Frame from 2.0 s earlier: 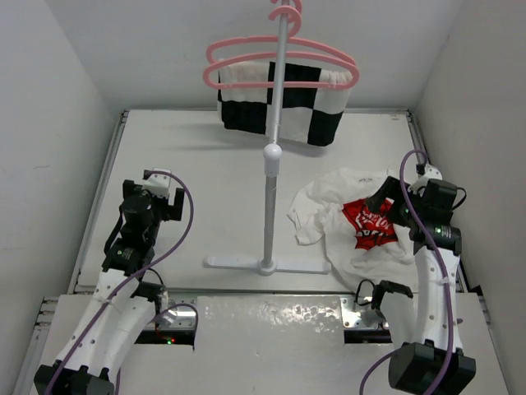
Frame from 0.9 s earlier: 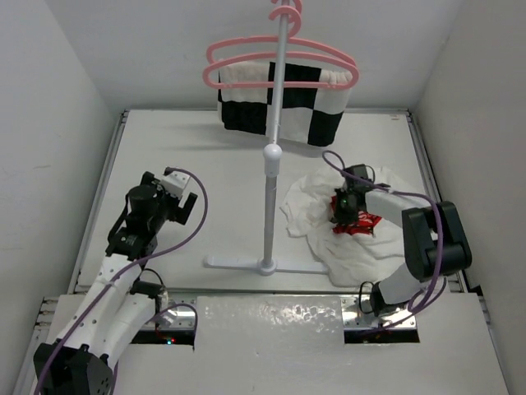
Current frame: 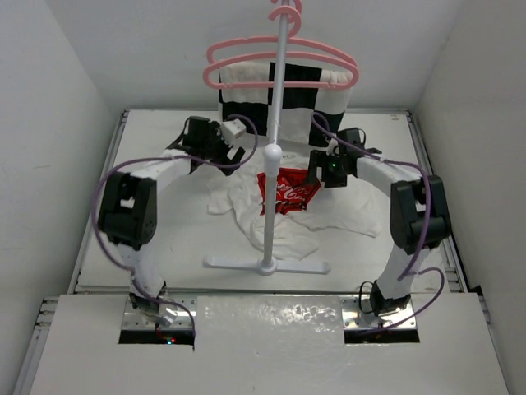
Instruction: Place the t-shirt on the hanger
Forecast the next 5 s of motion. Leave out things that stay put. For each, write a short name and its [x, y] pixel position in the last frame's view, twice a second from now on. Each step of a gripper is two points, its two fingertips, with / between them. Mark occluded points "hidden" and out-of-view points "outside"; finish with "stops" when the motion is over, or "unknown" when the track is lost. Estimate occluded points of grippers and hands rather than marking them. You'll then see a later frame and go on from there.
white t-shirt with red print: [289, 200] [288, 207] [286, 217] [286, 218] [284, 214] [276, 200] [273, 207] [273, 204] stops
robot's left gripper: [224, 148]/[241, 167] [231, 192]/[231, 194] [230, 150]/[240, 169] [243, 165]/[255, 178] [248, 169]/[249, 170] [236, 111]/[237, 113] [234, 200]/[235, 202] [238, 180]/[239, 181] stops
robot's right gripper: [304, 185]/[324, 187] [320, 216]/[321, 216] [314, 187]/[324, 187] [301, 179]/[313, 180] [303, 187]/[304, 187] [316, 143]/[316, 143] [303, 211]/[326, 208] [337, 72]/[361, 56] [328, 71]/[343, 62] [330, 83]/[340, 77] [310, 76]/[315, 71]

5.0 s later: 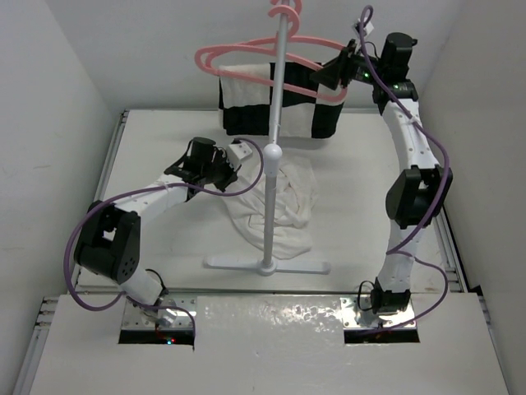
pink plastic hanger: [273, 64] [271, 64] [273, 70] [277, 83] [286, 118] [291, 158] [281, 179] [285, 173] [287, 160] [284, 168] [295, 184]
robot's left gripper: [236, 177]/[237, 178] [235, 176]/[236, 178] [234, 176]/[236, 178] [232, 173]/[233, 174] [233, 172]/[234, 173] [217, 165]/[228, 182] [251, 140]/[257, 163] [258, 162]/[258, 164] [260, 161]/[260, 163] [257, 161]/[257, 163] [261, 139]/[266, 155]
robot's right gripper: [310, 76]/[315, 71] [301, 82]/[301, 82] [304, 80]/[304, 80] [311, 103]/[311, 103] [314, 130]/[314, 130] [317, 172]/[318, 172] [307, 189]/[307, 188] [310, 184]/[310, 184] [289, 172]/[302, 153] [283, 165]/[283, 165] [292, 183]/[292, 182]

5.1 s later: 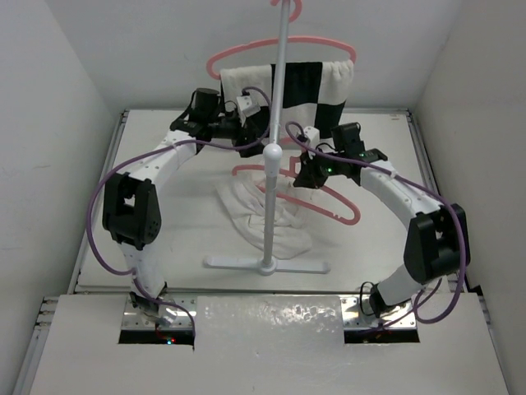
pink plastic hanger: [296, 186] [322, 183] [326, 193] [314, 208] [311, 204] [308, 205] [303, 204] [297, 200] stops
robot's left gripper: [262, 134]/[268, 150] [250, 146]/[255, 158] [248, 177]/[248, 181] [249, 174]/[249, 176] [250, 175]/[250, 177] [253, 175]/[254, 177] [264, 174]/[264, 175] [287, 176]/[287, 178] [262, 145]/[270, 168] [265, 176]/[278, 196] [265, 175]/[268, 178]
robot's right gripper: [294, 184]/[294, 183] [320, 175]/[321, 175] [323, 189]/[323, 188] [312, 205]/[313, 204] [309, 197]/[310, 196] [306, 202]/[307, 202] [300, 201]/[301, 200] [295, 192]/[295, 192] [295, 202]/[296, 202] [293, 195]/[293, 195] [292, 196]/[293, 195]

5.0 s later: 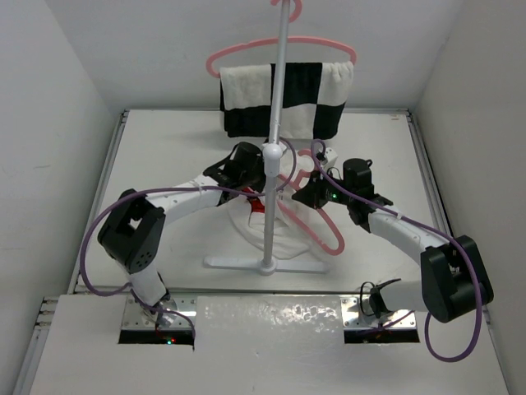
pink plastic hanger: [294, 198] [294, 189] [294, 189] [293, 193] [290, 201] [288, 205] [281, 188] [273, 169] [271, 173] [270, 176] [269, 177]
robot's left gripper: [264, 174]/[269, 179] [267, 183]/[268, 185] [272, 180]/[276, 195] [260, 149]/[263, 179] [264, 174]/[262, 191] [262, 192]/[261, 196] [262, 193]/[262, 196] [259, 177]/[261, 179] [260, 175]/[261, 177] [247, 176]/[248, 179] [241, 176]/[242, 179]
robot's right gripper: [292, 196]/[293, 195] [292, 183]/[293, 183] [290, 184]/[291, 183] [289, 191]/[290, 190] [288, 198]/[288, 198] [286, 205]/[286, 204] [282, 189]/[298, 173] [295, 185]/[304, 185] [283, 194]/[293, 198] [319, 193]/[319, 193] [332, 185]/[333, 186]

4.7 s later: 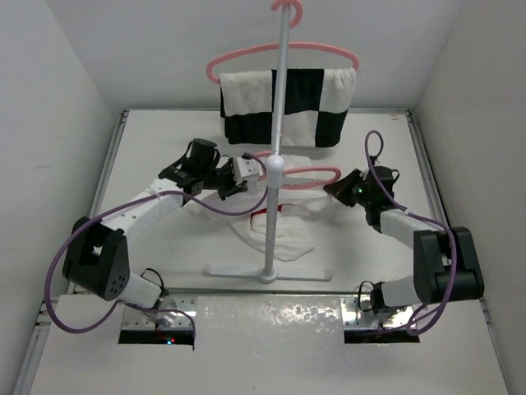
pink plastic hanger: [270, 178] [269, 176] [267, 174] [256, 173] [250, 171] [262, 174] [275, 177] [281, 175] [283, 172] [281, 171] [277, 180]
robot's left gripper: [244, 185]/[245, 188] [241, 175]/[242, 178] [236, 175]/[237, 178] [215, 185]/[216, 188] [227, 184]/[229, 187] [228, 179]/[230, 181] [246, 190]/[247, 192] [261, 195]/[262, 197] [264, 189]/[265, 192] [263, 188]/[264, 190] [259, 188]/[260, 190]
robot's right gripper: [327, 188]/[327, 188] [338, 178]/[338, 178] [342, 177]/[343, 177] [352, 168]/[353, 168] [298, 173]/[315, 179] [290, 183]/[293, 185] [316, 216]/[318, 217] [315, 204]/[327, 210] [301, 191]/[311, 199] [295, 200]/[301, 204] [308, 207]/[309, 207]

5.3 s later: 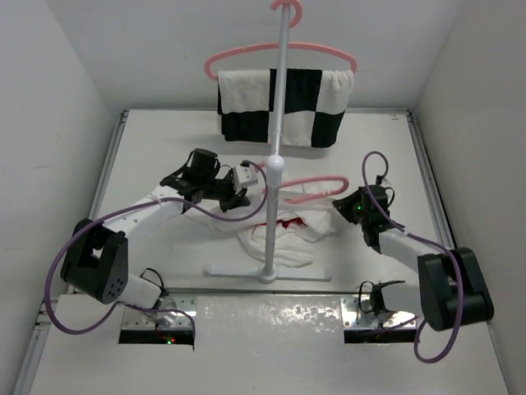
pink plastic hanger: [275, 189] [260, 196] [261, 188] [269, 181] [270, 180] [272, 183] [277, 190] [278, 191] [271, 190] [266, 191] [266, 193]
robot's left gripper: [248, 200]/[249, 202] [232, 205]/[233, 208] [239, 199]/[240, 202] [246, 194]/[247, 196] [249, 194]/[250, 196] [250, 193]/[251, 195] [246, 201]/[247, 204] [246, 195]/[246, 198] [239, 193]/[239, 196] [242, 192]/[242, 195] [245, 196]/[245, 199]
robot's right gripper: [335, 202]/[335, 203] [365, 187]/[365, 187] [320, 185]/[333, 189] [294, 195]/[307, 202] [292, 193]/[303, 202] [304, 205]/[304, 205] [338, 194]/[338, 194] [346, 187]/[346, 187] [334, 175]/[334, 175] [311, 164]/[314, 163] [293, 183]/[300, 165]

